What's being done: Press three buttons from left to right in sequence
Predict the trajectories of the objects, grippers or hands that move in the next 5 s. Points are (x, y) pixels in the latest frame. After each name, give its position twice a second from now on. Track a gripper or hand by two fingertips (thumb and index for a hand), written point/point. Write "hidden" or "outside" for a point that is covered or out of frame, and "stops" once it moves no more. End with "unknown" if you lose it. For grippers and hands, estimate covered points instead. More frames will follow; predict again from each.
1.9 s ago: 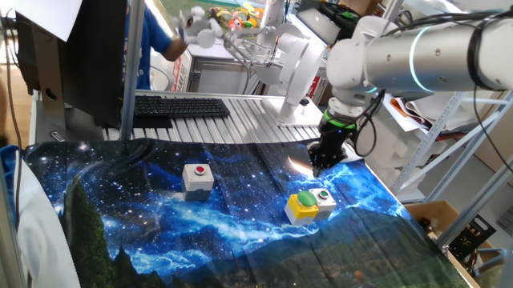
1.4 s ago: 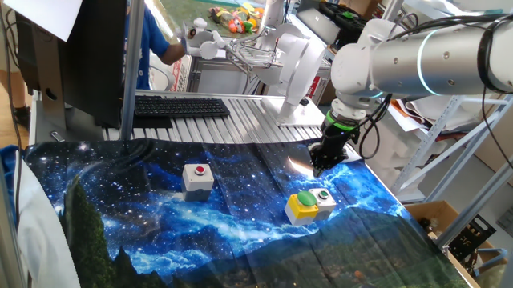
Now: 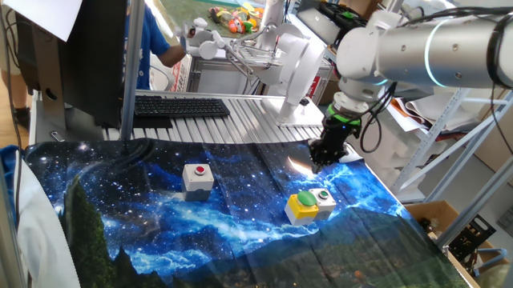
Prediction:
black robot gripper: (313, 173)/(316, 174) (314, 171)/(318, 171) (314, 170)/(317, 171) (307, 172)/(310, 173) (302, 172)/(306, 173) (303, 167)/(306, 168) stops
gloved human hand: (191, 33)/(185, 29) (190, 31)/(184, 27) (188, 30)/(182, 27) (185, 32)/(179, 28) (184, 30)/(179, 26) (186, 28)/(180, 24) (189, 26)/(182, 22) (206, 27)/(199, 23) (228, 30)/(223, 26) stops

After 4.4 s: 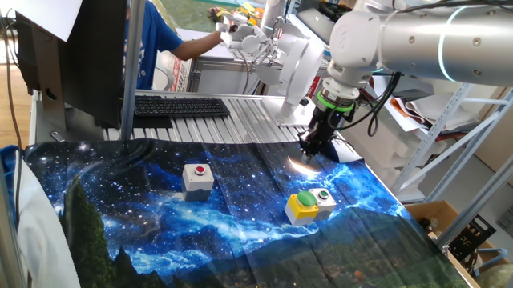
black robot gripper: (304, 163)/(306, 165) (303, 163)/(306, 165) (300, 162)/(303, 163) (281, 154)/(283, 156) (241, 152)/(244, 153) (204, 154)/(207, 155) (196, 159)/(199, 160) stops
gloved human hand: (232, 30)/(227, 26) (232, 29)/(226, 25) (229, 28)/(224, 24) (220, 25)/(214, 21) (206, 24)/(199, 20) (199, 25)/(192, 21) (199, 27)/(192, 23) (199, 27)/(193, 23) (200, 26)/(193, 22) (199, 24)/(193, 20) (197, 22)/(190, 18)

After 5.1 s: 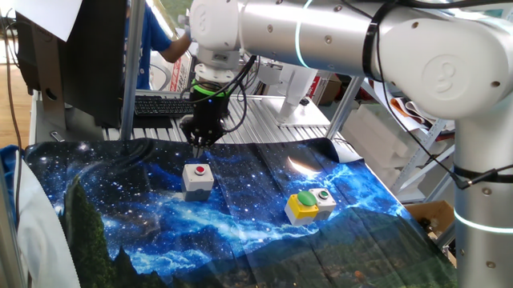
gloved human hand: (196, 22)/(190, 18) (200, 16)/(193, 12) (205, 17)/(199, 13) (208, 16)/(201, 12) (210, 14)/(204, 10) (211, 14)/(204, 10) (211, 15)/(204, 11) (211, 16)/(204, 12) (209, 14)/(203, 10) (208, 13)/(202, 9) (207, 17)/(201, 13)

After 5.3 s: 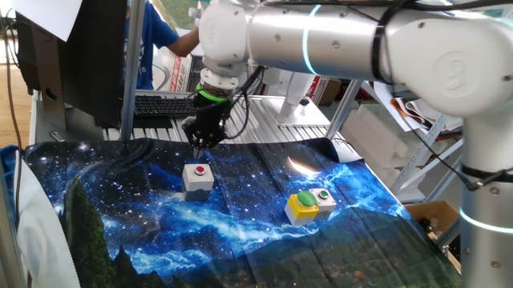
black robot gripper: (196, 158)/(199, 159) (196, 158)/(199, 159) (196, 158)/(199, 159) (196, 158)/(200, 159) (197, 154)/(200, 155) (199, 149)/(202, 149) (200, 148)/(203, 149) (200, 150)/(203, 150) (194, 149)/(214, 153) (194, 151)/(218, 155) (195, 153)/(221, 157)
gloved human hand: (207, 19)/(200, 15) (207, 26)/(201, 22) (208, 28)/(202, 24) (208, 29)/(202, 25) (210, 28)/(203, 24) (211, 26)/(204, 22) (211, 26)/(204, 22) (212, 28)/(205, 24) (212, 30)/(206, 26) stops

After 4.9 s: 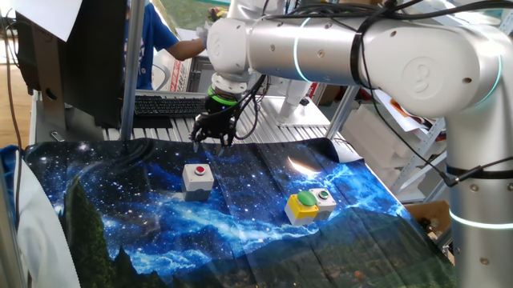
gloved human hand: (214, 32)/(208, 28) (215, 35)/(209, 31) (216, 36)/(209, 32) (216, 38)/(209, 34) (216, 38)/(209, 34) (216, 38)/(209, 34) (216, 38)/(209, 34) (216, 38)/(209, 34) (213, 36)/(206, 32) (204, 30)/(197, 26) (196, 28)/(189, 24)

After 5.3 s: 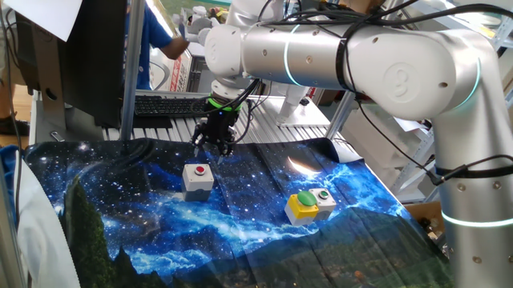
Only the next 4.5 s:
black robot gripper: (196, 156)/(220, 164) (197, 157)/(221, 164) (202, 161)/(227, 169) (204, 164)/(229, 172) (203, 164)/(227, 172) (201, 165)/(226, 173) (200, 167)/(225, 175) stops

